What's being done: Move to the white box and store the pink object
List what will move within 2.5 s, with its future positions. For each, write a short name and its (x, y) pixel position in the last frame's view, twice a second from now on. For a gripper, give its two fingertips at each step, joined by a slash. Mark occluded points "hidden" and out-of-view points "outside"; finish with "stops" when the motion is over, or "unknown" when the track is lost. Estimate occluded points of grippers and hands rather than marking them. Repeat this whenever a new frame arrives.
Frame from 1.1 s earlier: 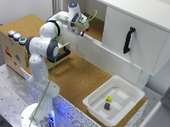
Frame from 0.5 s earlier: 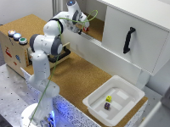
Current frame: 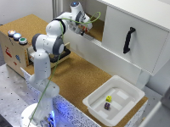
small pink object: (86, 29) (85, 28) (83, 29) (85, 38) (92, 53) (103, 70)
gripper: (88, 29)/(82, 25) (87, 28)/(84, 26) (85, 26)/(82, 25) (84, 36)/(82, 35) (92, 51)/(90, 49) (104, 68)/(103, 65)

